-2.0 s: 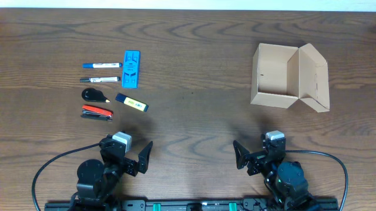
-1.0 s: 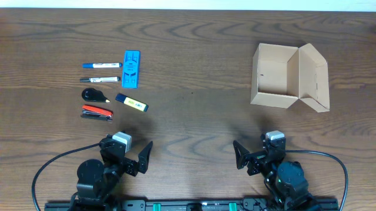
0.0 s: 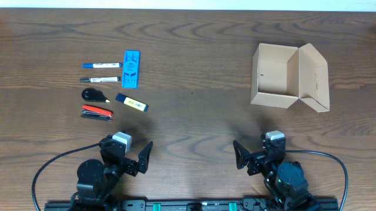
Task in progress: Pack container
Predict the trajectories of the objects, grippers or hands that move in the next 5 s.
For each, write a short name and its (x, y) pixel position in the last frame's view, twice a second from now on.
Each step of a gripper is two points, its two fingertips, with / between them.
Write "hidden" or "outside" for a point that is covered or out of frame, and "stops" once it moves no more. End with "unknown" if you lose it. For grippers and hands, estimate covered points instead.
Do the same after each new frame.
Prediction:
open cardboard box: (289, 77) (289, 77) (289, 77) (289, 77) (289, 77) (289, 77) (283, 74) (251, 64) (211, 61) (198, 70) (198, 72)
robot's right gripper: (235, 142)/(261, 136) (230, 146)/(254, 137) (240, 132)/(267, 132) (248, 89)/(275, 98) (268, 80)/(287, 105) (268, 82)/(279, 109) (270, 97)/(272, 102) (267, 84)/(267, 84) (233, 82)/(233, 82) (229, 87)/(229, 87) (219, 91)/(236, 91)

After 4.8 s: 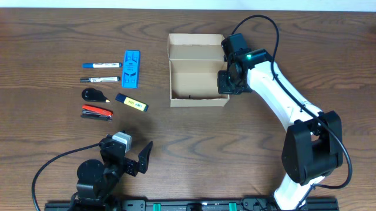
blue whiteboard eraser: (131, 69) (131, 69) (131, 69) (131, 69) (131, 69) (131, 69) (131, 69) (131, 69) (131, 69) (134, 69) (140, 65)
robot's left gripper: (126, 131)/(152, 143) (126, 131)/(152, 143) (126, 131)/(152, 143) (126, 131)/(152, 143) (124, 128)/(150, 138) (107, 85)/(138, 90) (123, 57)/(149, 62) (118, 70)/(142, 72) (122, 72)/(145, 73) (127, 70)/(141, 71) (134, 65)/(146, 67)
robot's right gripper: (227, 90)/(228, 90) (219, 87)/(240, 88) (231, 90)/(253, 87) (241, 116)/(274, 109) stops

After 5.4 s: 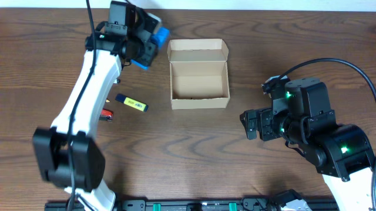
blue whiteboard eraser: (150, 49) (201, 68) (201, 78) (198, 86) (198, 86) (193, 95) stops
robot's left gripper: (146, 44)/(157, 52) (195, 63)/(197, 77) (197, 74)/(197, 87) (193, 79)/(194, 92) (193, 78)/(194, 94) (192, 75)/(195, 94) (133, 62)/(151, 74) (74, 100)/(94, 95) (88, 129)/(102, 113) (89, 127)/(100, 102) (92, 125)/(100, 100)

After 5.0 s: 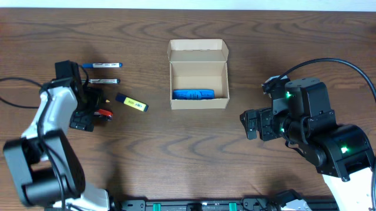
red and black stapler: (97, 113) (97, 113) (98, 112) (101, 95) (105, 68) hidden hidden hidden hidden (187, 82) (187, 82)
robot's left gripper: (92, 125)/(100, 100) (97, 118)/(103, 101) (100, 119)/(104, 109) (100, 124)/(103, 119) (112, 62)/(117, 58) (167, 57)/(172, 61) (191, 62)/(192, 68) (189, 71)/(189, 77) (185, 72)/(185, 78) (185, 68)/(185, 82) (186, 52)/(192, 72)

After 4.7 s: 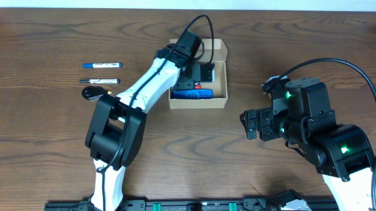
black correction tape dispenser: (95, 93) (95, 93) (95, 93) (95, 93) (95, 93) (95, 93) (95, 93) (93, 93) (93, 100) (109, 74) hidden
robot's left gripper: (189, 70)/(189, 85) (156, 35)/(172, 53) (69, 66)/(97, 52) (76, 90)/(92, 66) (89, 100)/(99, 78) (89, 105)/(98, 84) (91, 102)/(98, 84) (95, 99)/(99, 90) (96, 105)/(99, 98) (114, 71)/(120, 63) (183, 73)/(189, 65)

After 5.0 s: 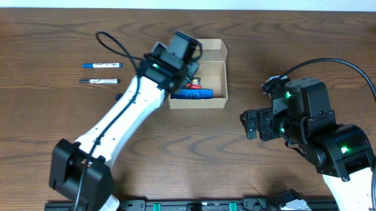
robot's left gripper: (185, 74)/(190, 66) (189, 85)/(192, 76) (188, 87)/(190, 78) (187, 91)/(191, 75) (191, 81)/(197, 67) (127, 101)/(142, 72) (115, 105)/(126, 76) (128, 110)/(140, 87) (130, 111)/(143, 91) (132, 111)/(145, 95) (138, 107)/(143, 100)

